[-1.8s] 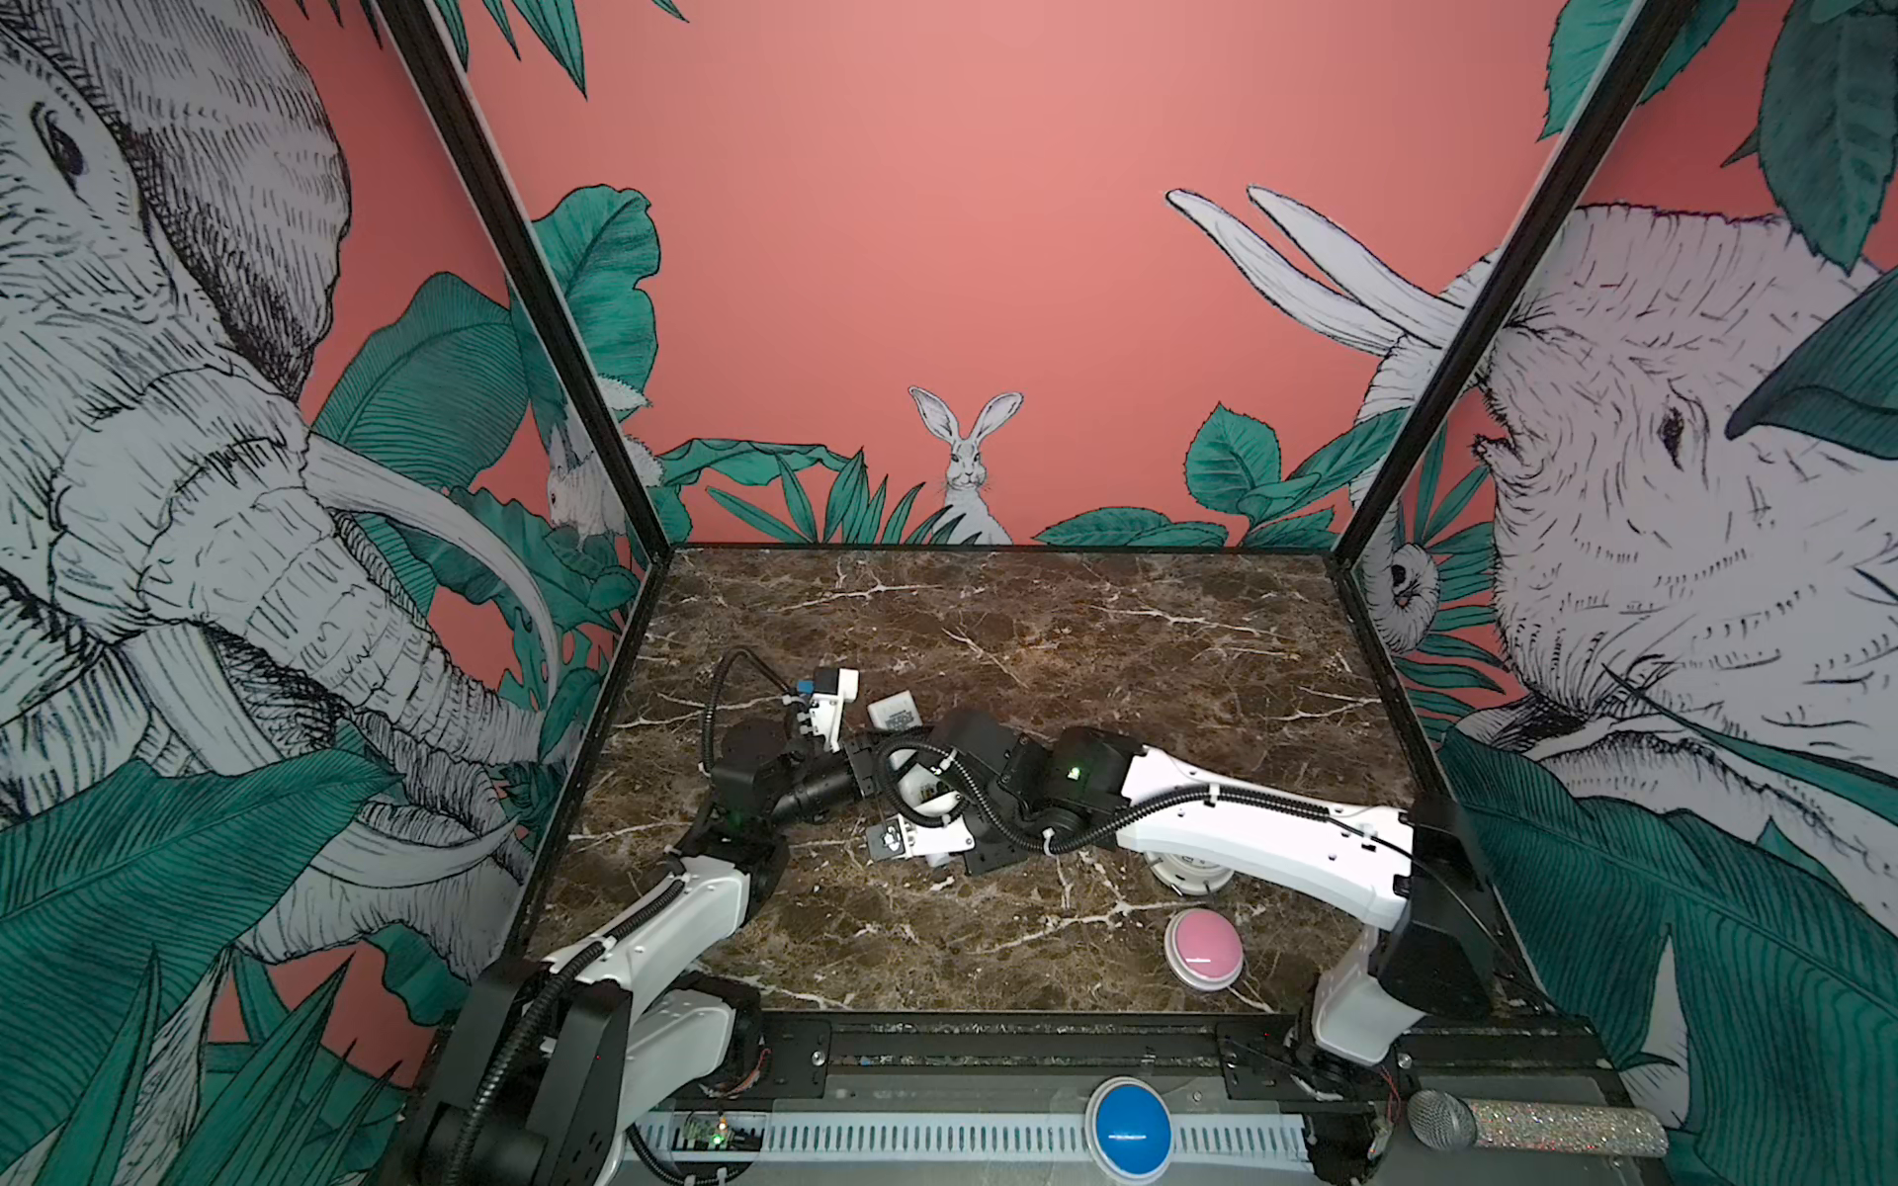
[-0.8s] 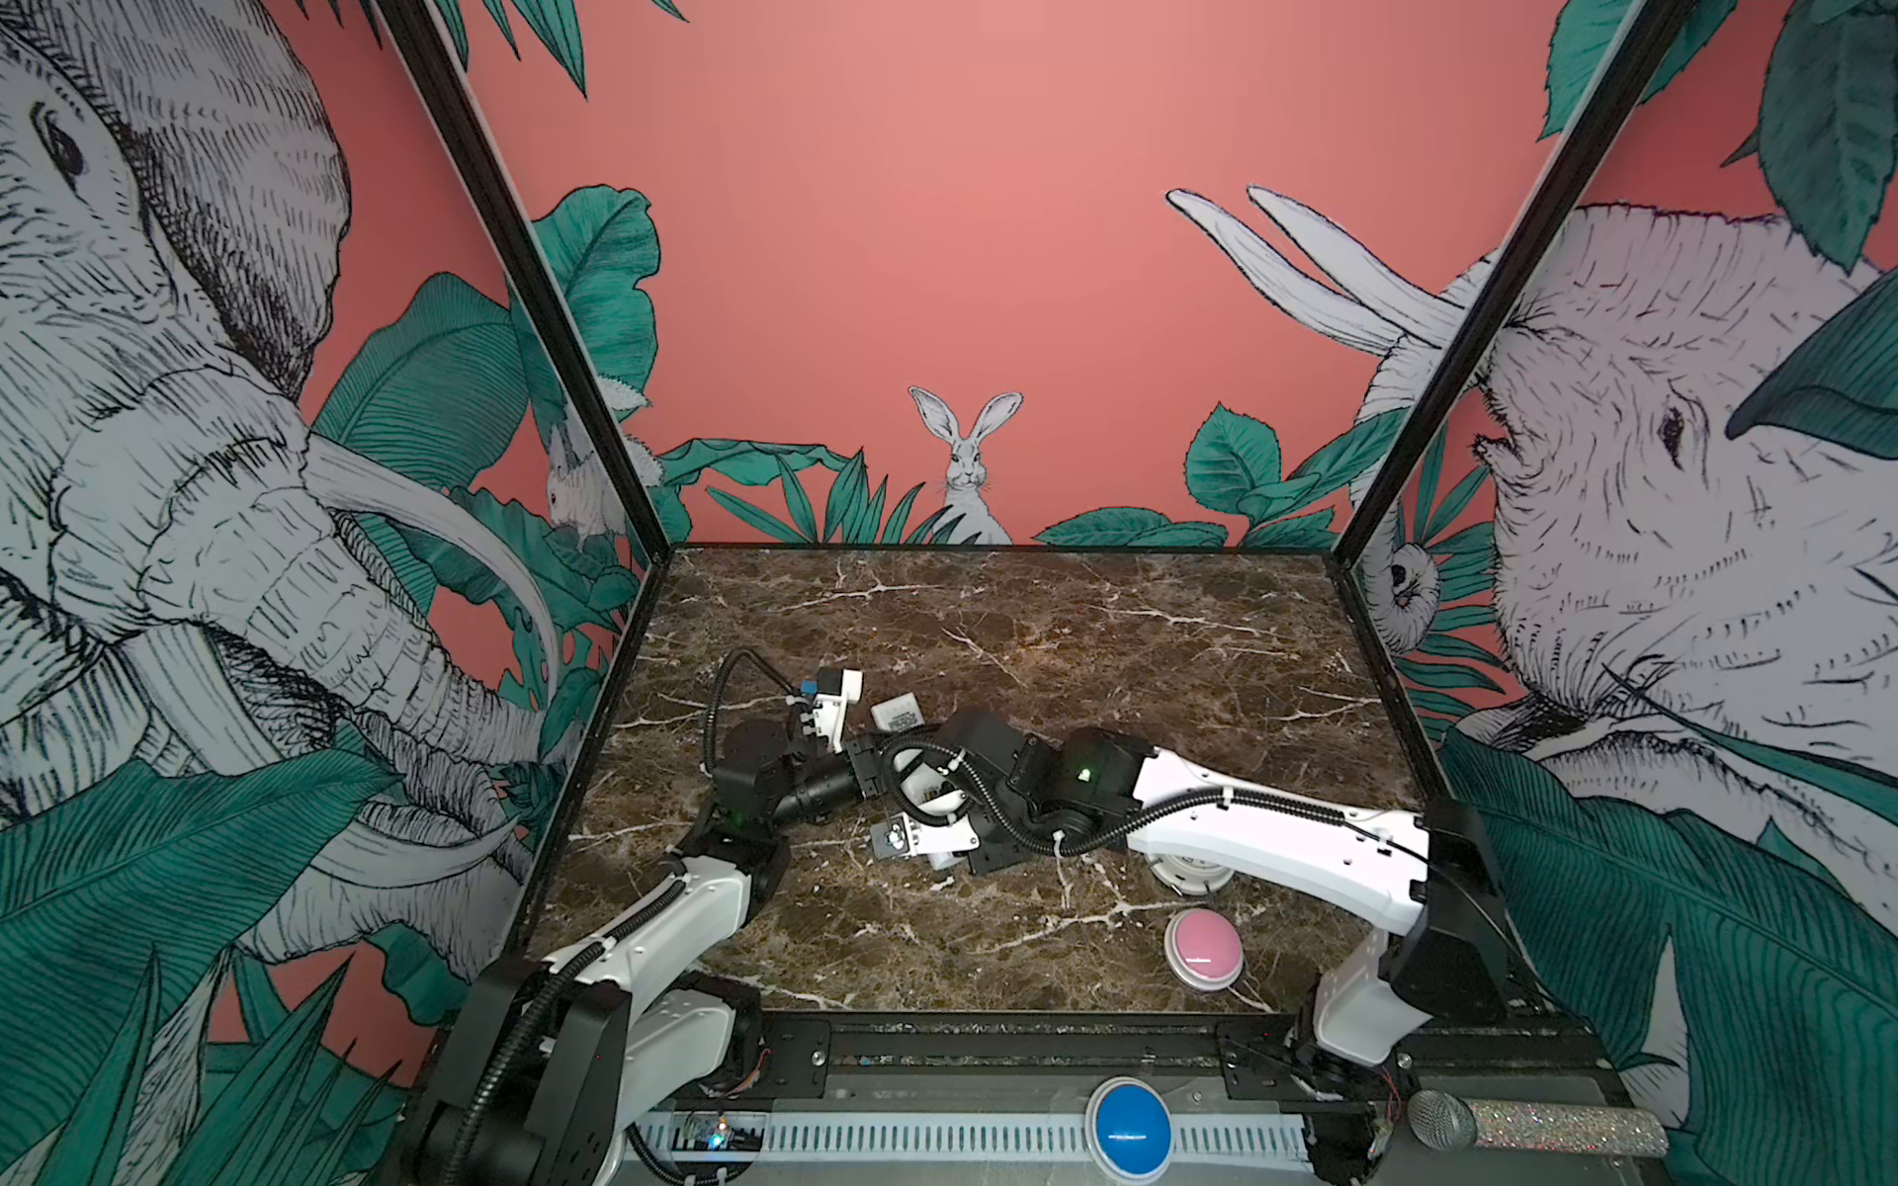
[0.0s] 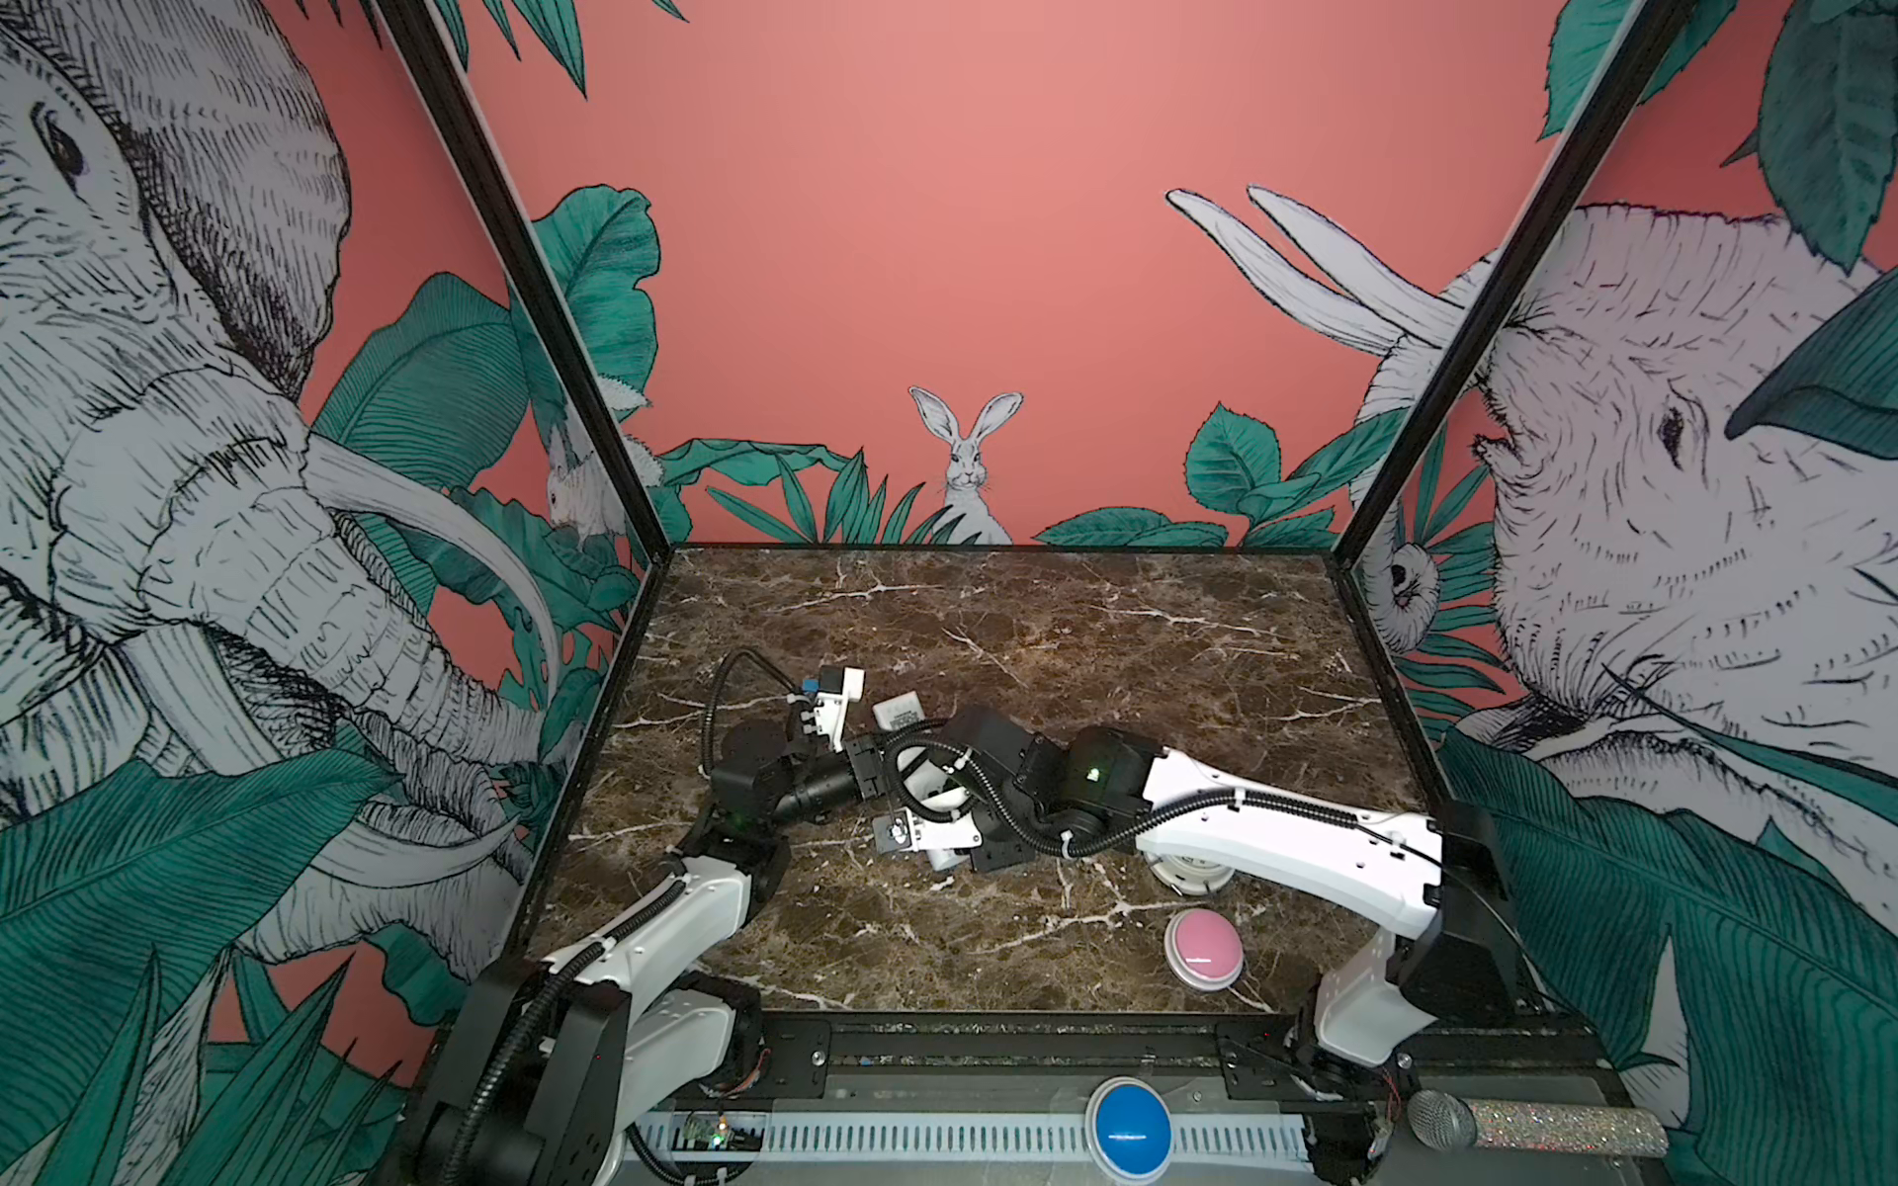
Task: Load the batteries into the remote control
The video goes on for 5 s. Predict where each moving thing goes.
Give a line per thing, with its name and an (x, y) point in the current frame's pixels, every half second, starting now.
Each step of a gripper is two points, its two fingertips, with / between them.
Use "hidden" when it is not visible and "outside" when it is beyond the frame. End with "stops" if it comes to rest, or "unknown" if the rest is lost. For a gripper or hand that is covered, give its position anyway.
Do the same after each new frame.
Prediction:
robot's right gripper: (952, 827)/(949, 807) (952, 819)/(949, 795) (948, 817)/(944, 789) (938, 820)/(934, 797) (936, 821)/(933, 807) (933, 822)/(931, 813) (933, 819)/(932, 814) (933, 825)/(930, 805) (964, 828)/(964, 782) (1013, 796)/(1029, 744) (1030, 796)/(1048, 759)

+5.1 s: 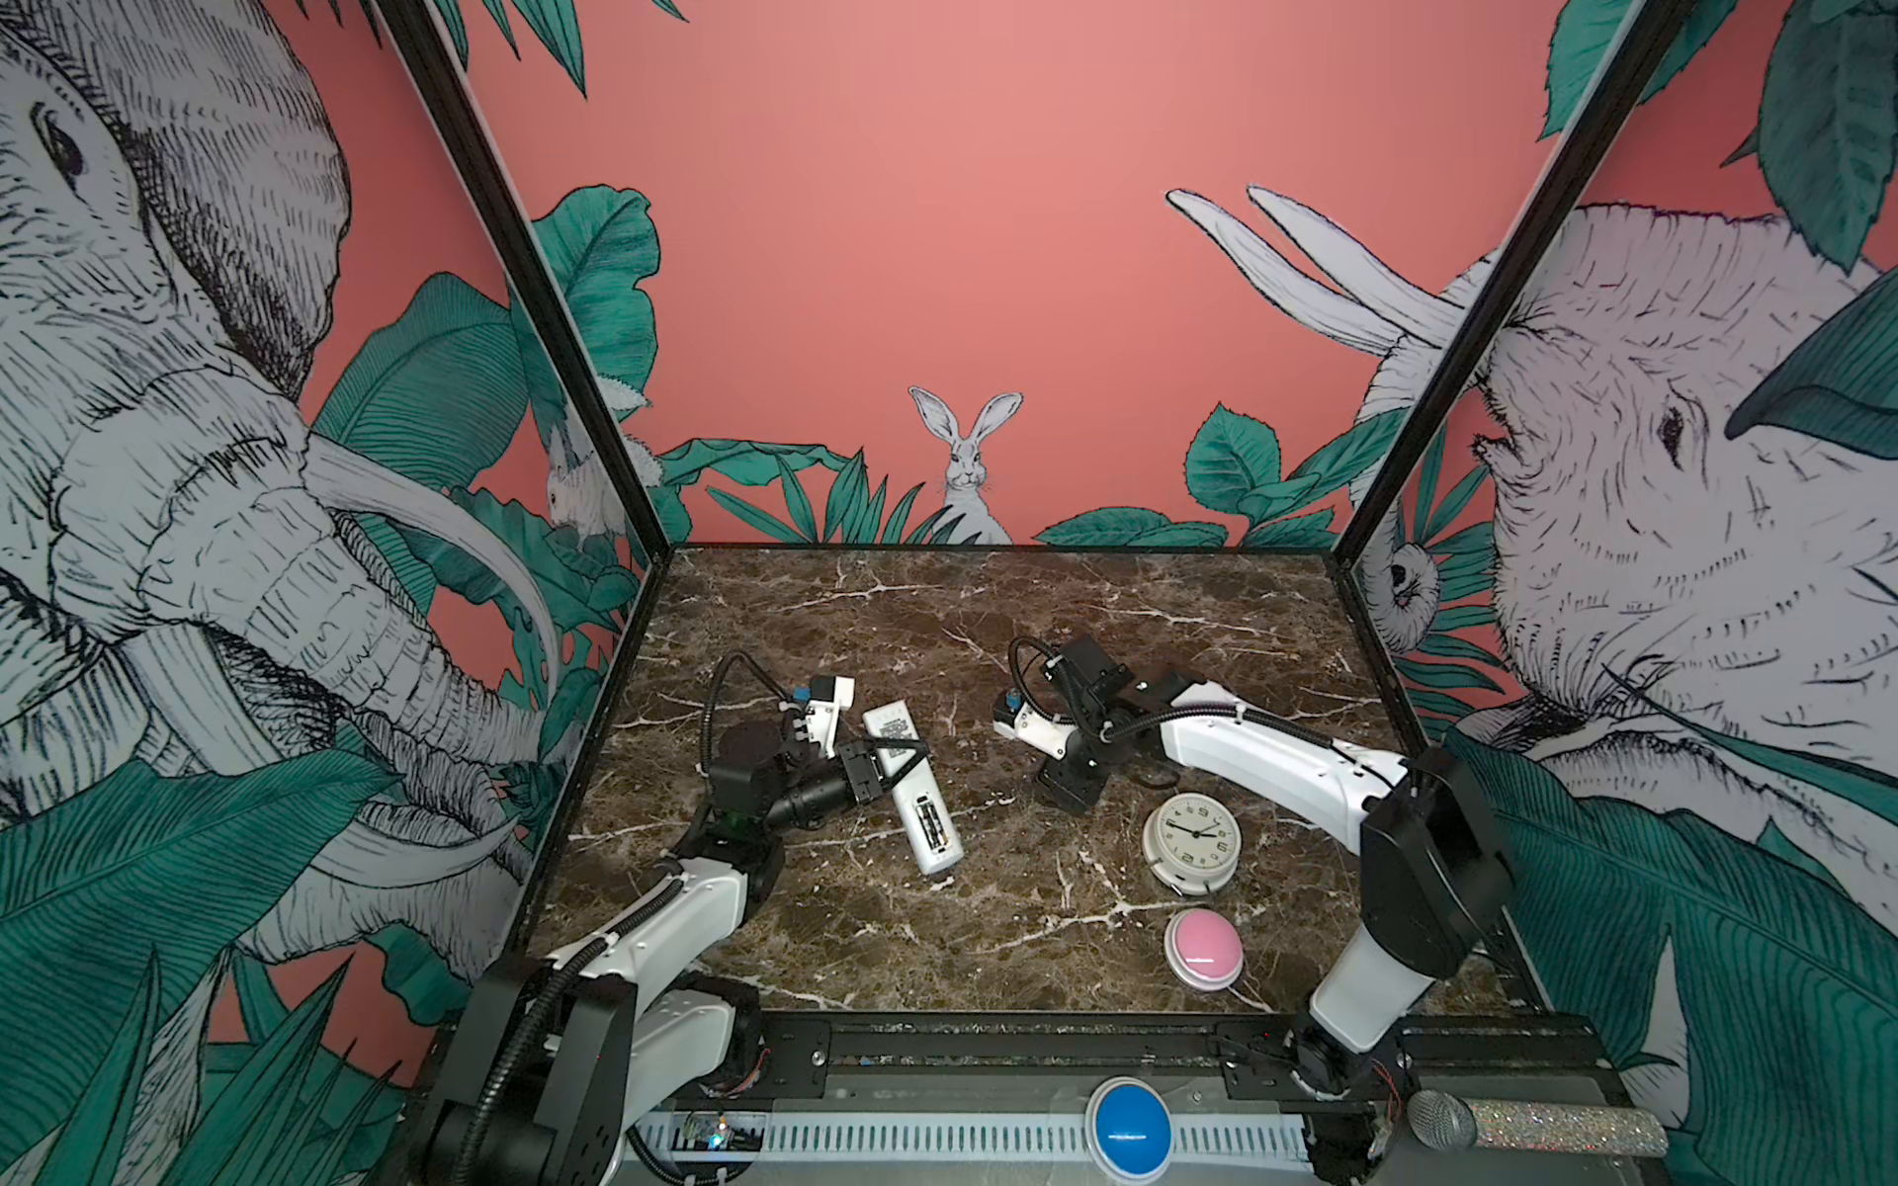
robot's right gripper: (1038, 801)/(1058, 767) (1046, 804)/(1069, 778) (1047, 809)/(1070, 785) (1054, 807)/(1077, 783) (1058, 804)/(1077, 783) (1059, 815)/(1078, 794) (1049, 828)/(1071, 808) stops

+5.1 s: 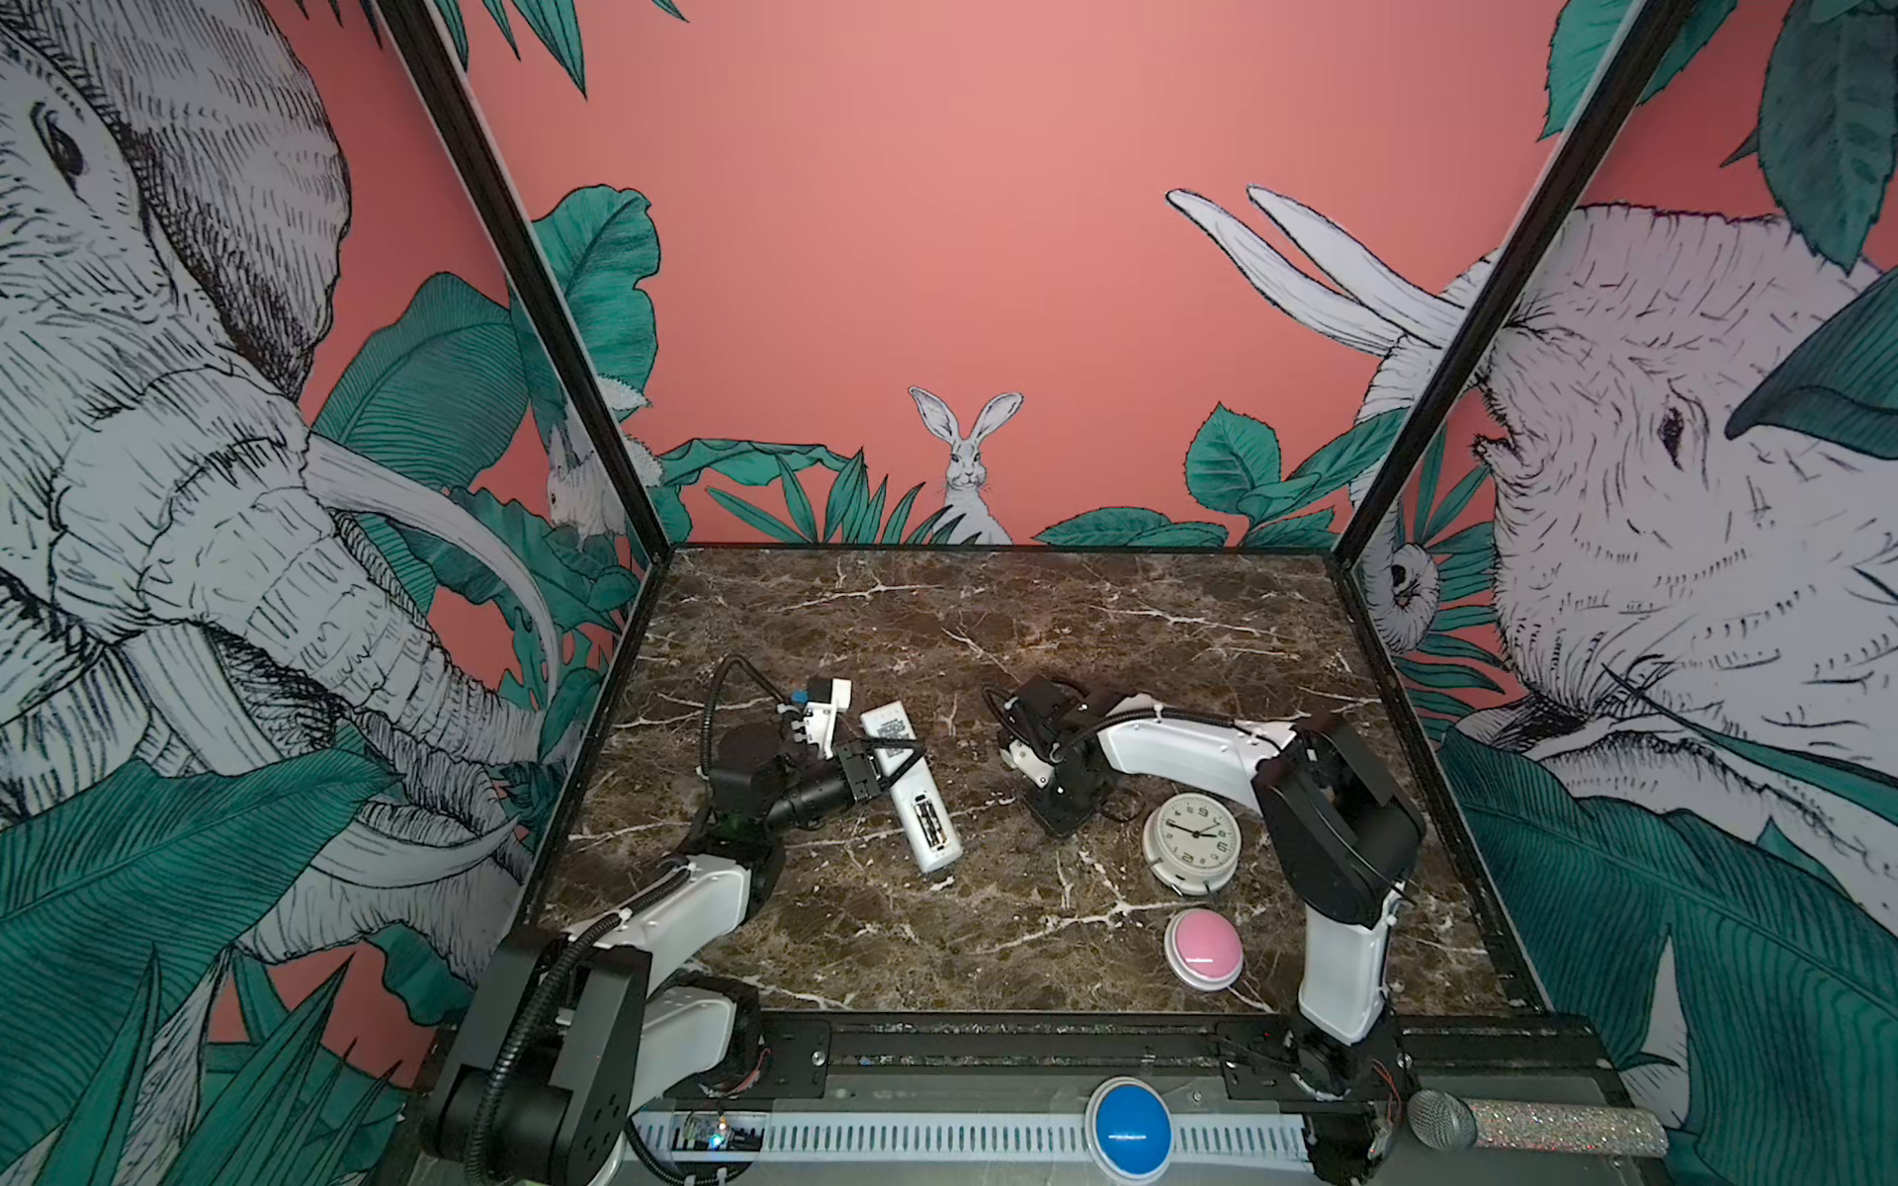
white battery cover: hidden hidden hidden (1068, 836) (1068, 836) hidden hidden hidden hidden (1014, 774) (998, 762)
robot's left gripper: (921, 752)/(923, 748) (919, 751)/(922, 748) (919, 751)/(922, 748) (919, 751)/(922, 748) (919, 751)/(922, 747) (919, 750)/(922, 747) (918, 750)/(921, 747) (918, 750)/(921, 747) (917, 748)/(920, 745) (906, 739)/(910, 737) (888, 728)/(893, 727)
robot's right gripper: (1046, 832)/(1062, 820) (1048, 832)/(1062, 820) (1048, 838)/(1066, 822) (1045, 830)/(1063, 814) (1044, 828)/(1059, 815) (1048, 836)/(1063, 822) (1049, 836)/(1062, 824) (1049, 835)/(1059, 826) (1041, 824)/(1051, 814) (1018, 802)/(1026, 791) (998, 784)/(1007, 774)

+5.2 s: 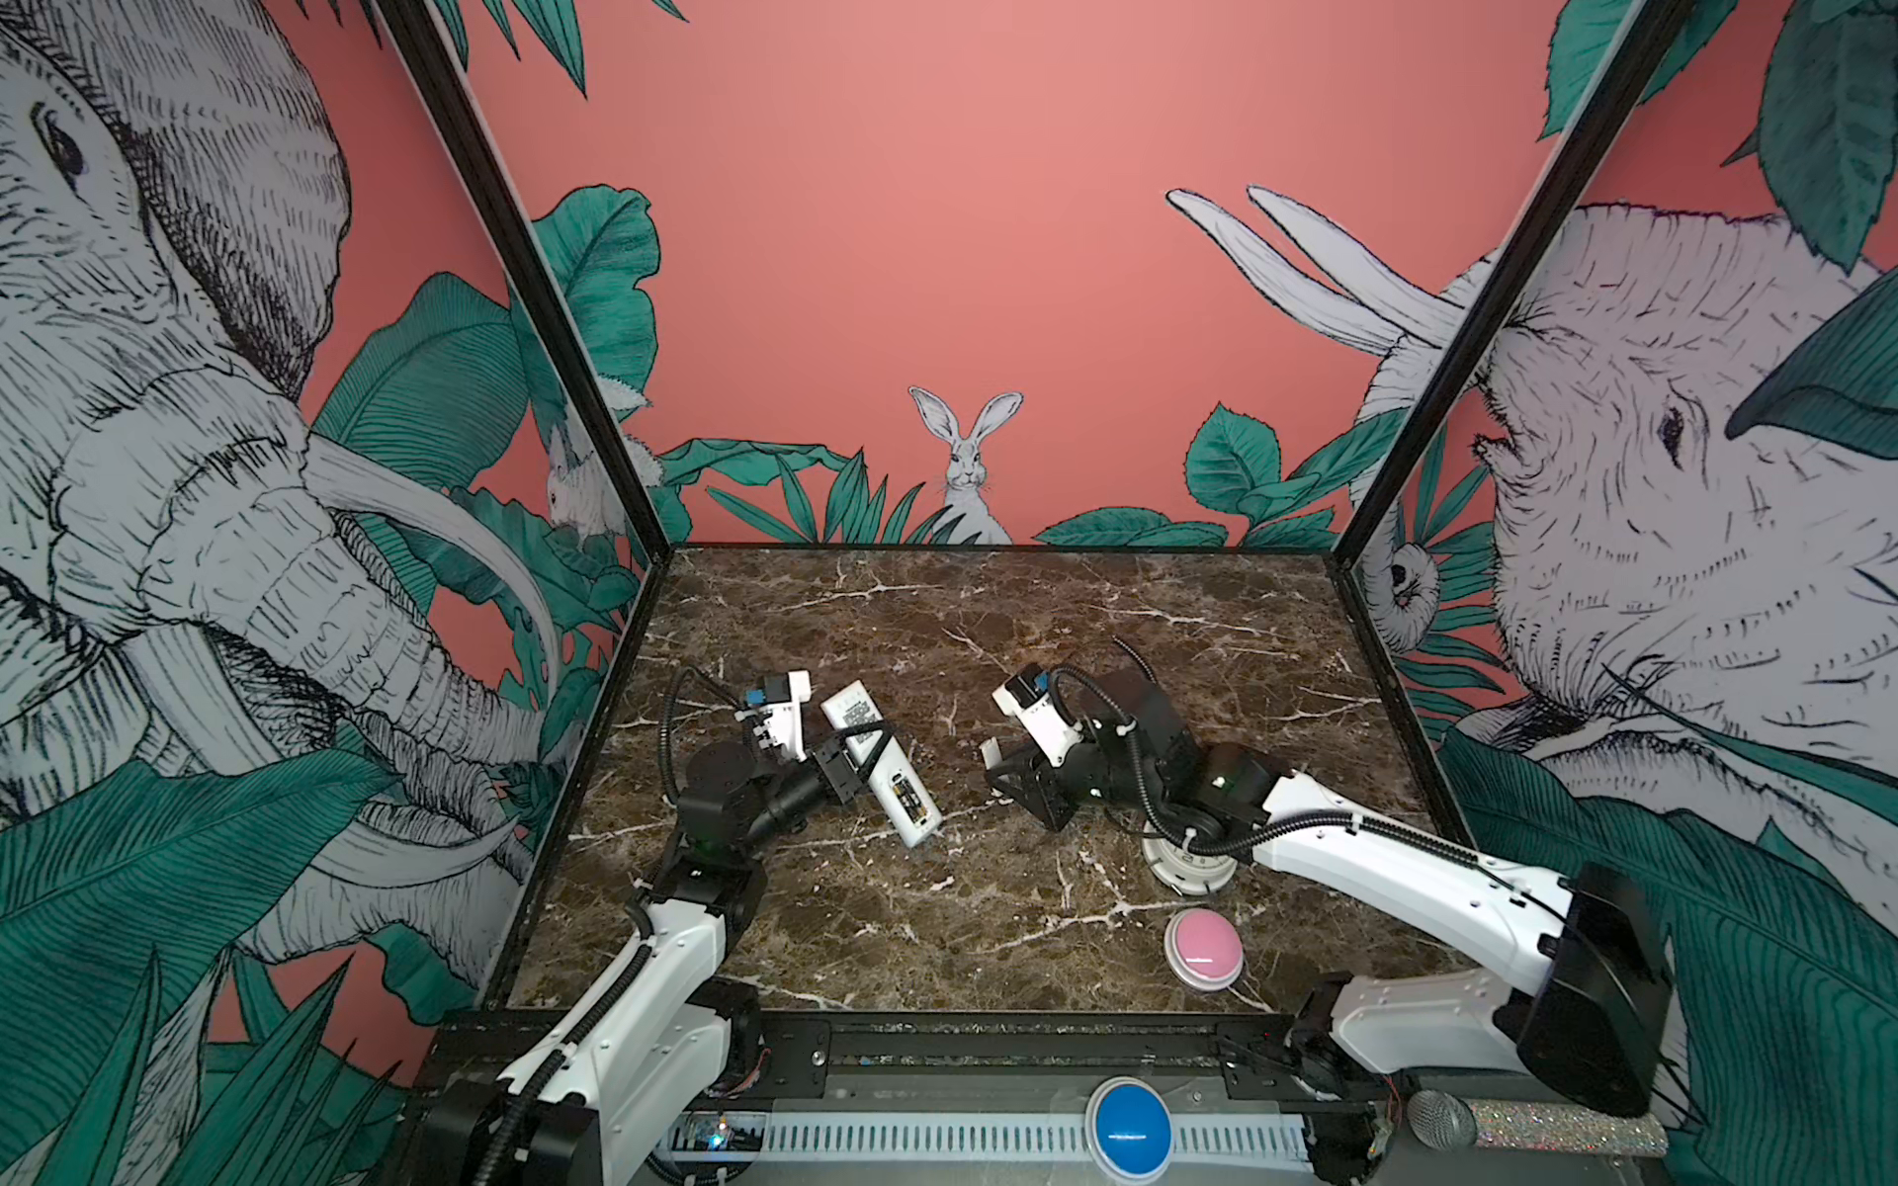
white battery cover: (991, 756) (947, 760) (925, 765) (912, 769) (907, 772) (905, 774) (901, 777) (901, 784) (905, 792) (909, 801) (914, 806)
robot's right gripper: (987, 778)/(997, 768) (939, 777)/(949, 768) (924, 794)/(935, 785) (909, 785)/(921, 776) (903, 795)/(915, 785) (906, 794)/(917, 784) (901, 799)/(918, 784) (893, 807)/(917, 784) (902, 799)/(926, 771) stops

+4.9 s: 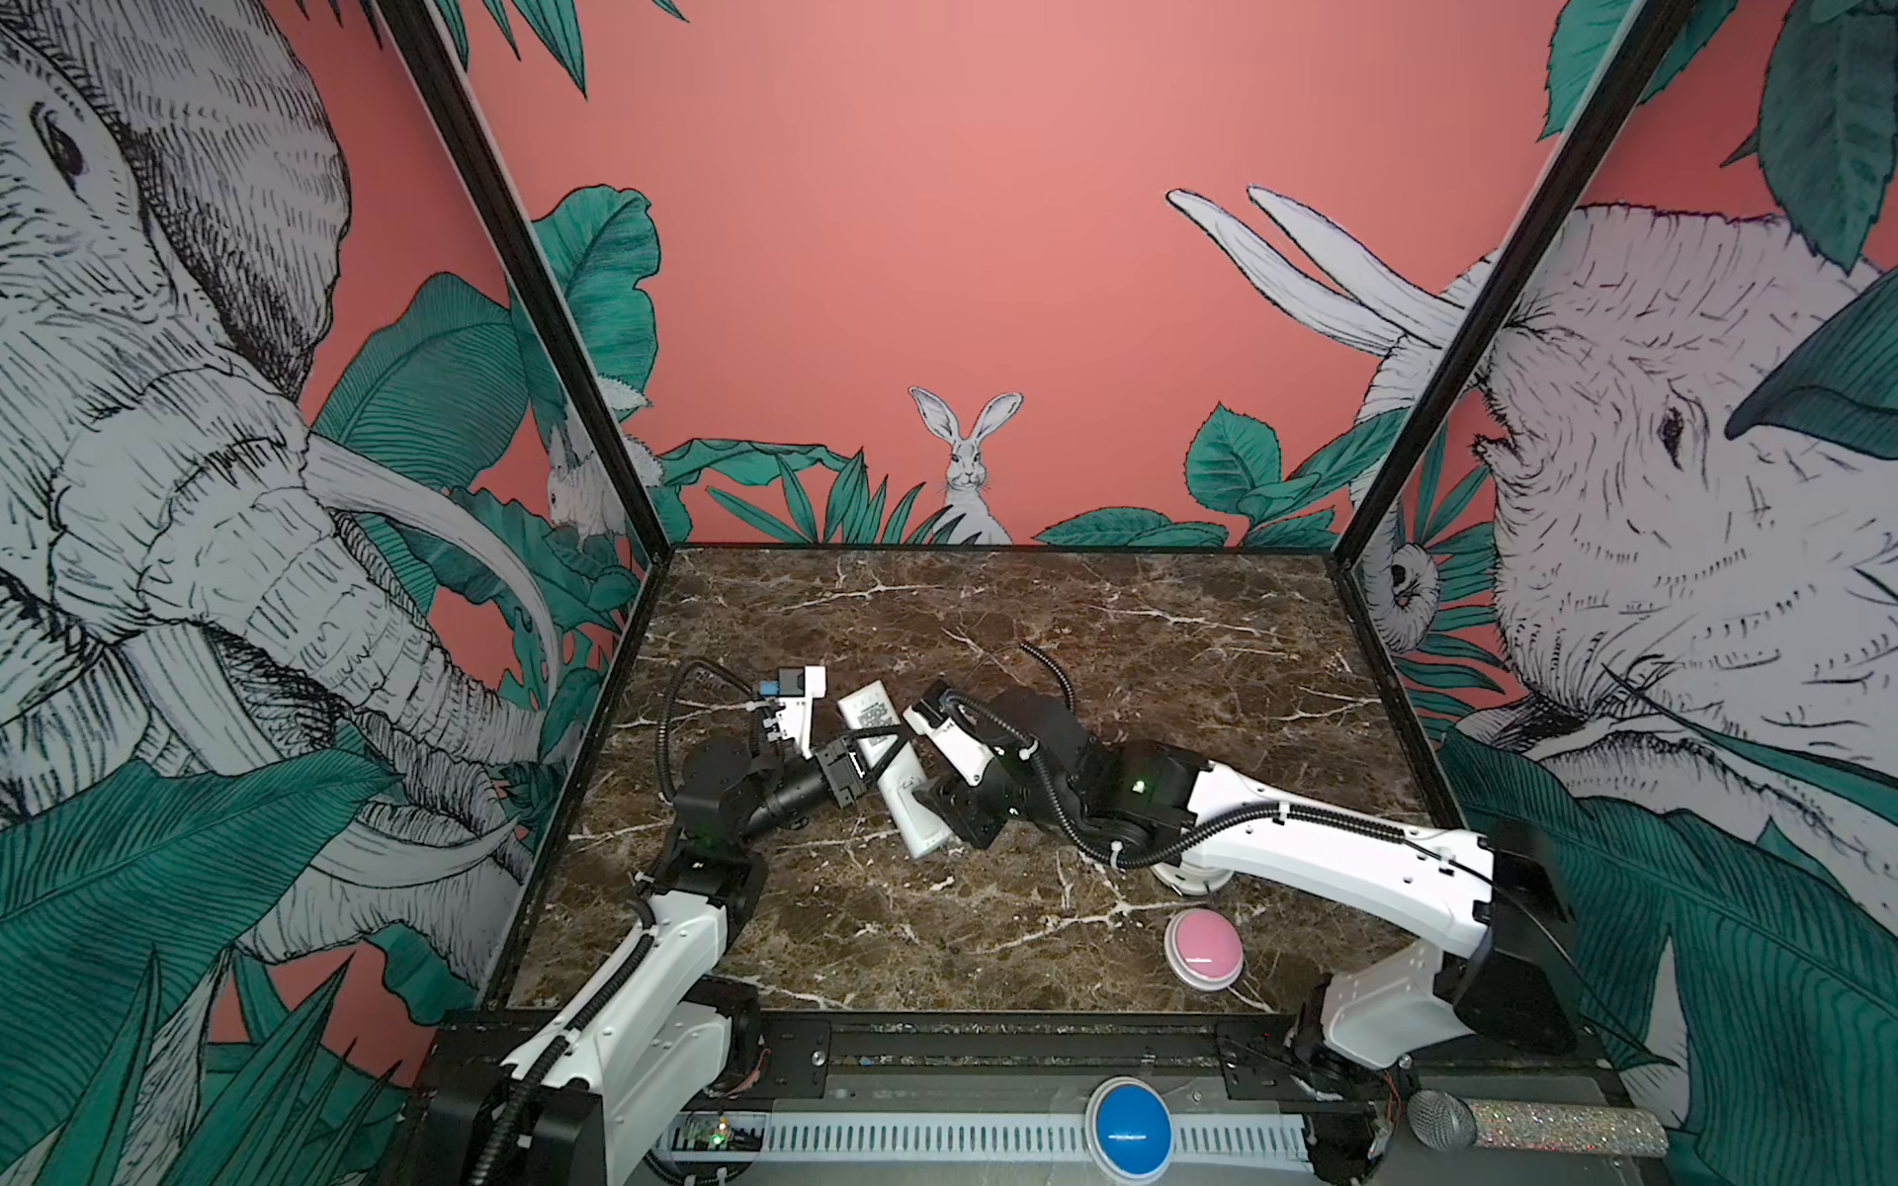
white remote control: (896, 768) (896, 768) (896, 768) (896, 768) (894, 768) (885, 758) (875, 742) (873, 738) (874, 738) (896, 735) (914, 732)
white battery cover: (914, 806) (914, 806) (914, 806) (914, 806) (912, 806) (905, 796) (899, 776) (896, 771) (898, 771) (918, 768) (934, 765)
robot's left gripper: (905, 732)/(909, 732) (905, 732)/(909, 732) (905, 731)/(909, 731) (905, 732)/(909, 732) (904, 731)/(908, 731) (891, 723)/(896, 722) (878, 706)/(883, 703) (875, 704)/(880, 700) (877, 705)/(882, 701) (877, 713)/(893, 702) (886, 717)/(911, 709)

